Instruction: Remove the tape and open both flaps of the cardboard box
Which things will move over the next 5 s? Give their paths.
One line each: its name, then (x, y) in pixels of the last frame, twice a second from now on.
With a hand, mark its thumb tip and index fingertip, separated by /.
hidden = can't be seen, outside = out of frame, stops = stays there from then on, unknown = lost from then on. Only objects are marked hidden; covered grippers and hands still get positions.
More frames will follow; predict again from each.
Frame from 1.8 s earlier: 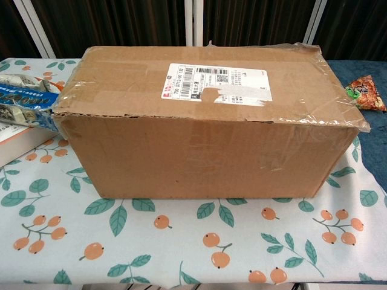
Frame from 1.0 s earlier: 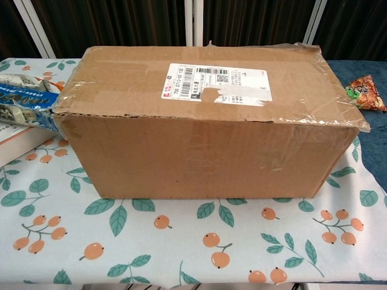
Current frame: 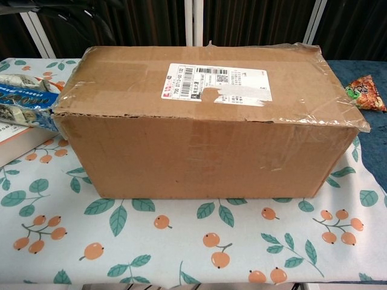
brown cardboard box: (209, 120) (210, 120) (210, 101) (206, 115) (205, 128) (207, 134) (207, 134) (207, 134) (207, 133) (207, 125) (207, 117)
left robot hand: (90, 40)/(114, 43) (100, 46)/(117, 47) outside outside (51, 25)/(65, 0) outside outside outside outside outside outside
right robot hand: outside outside outside outside outside outside (333, 86)/(298, 0) (283, 103)/(229, 9) (272, 104)/(221, 20) (265, 71)/(224, 0) outside

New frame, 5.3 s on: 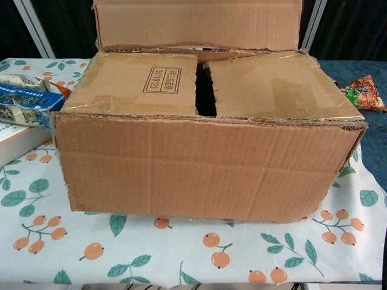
brown cardboard box: (207, 117) (207, 130) (207, 130) (207, 130) (209, 130) (218, 130) (231, 127) (239, 122) (238, 126) (236, 129) (236, 129)
right robot hand: outside outside (279, 14)/(256, 66) (262, 47)/(234, 89) (242, 63)/(219, 102) (250, 57)/(230, 94) (283, 5)/(255, 46) outside outside outside (245, 86)/(185, 2)

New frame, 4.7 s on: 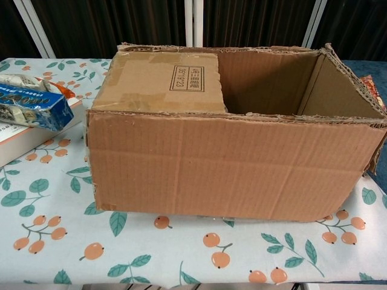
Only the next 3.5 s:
brown cardboard box: (236, 129) (236, 129) (231, 128) (229, 126) (221, 121) (212, 119) (211, 124) (212, 127)
right robot hand: outside (245, 86)/(185, 2) (207, 89)/(140, 2) (177, 26)/(122, 1) outside (58, 8)/(24, 0) outside outside

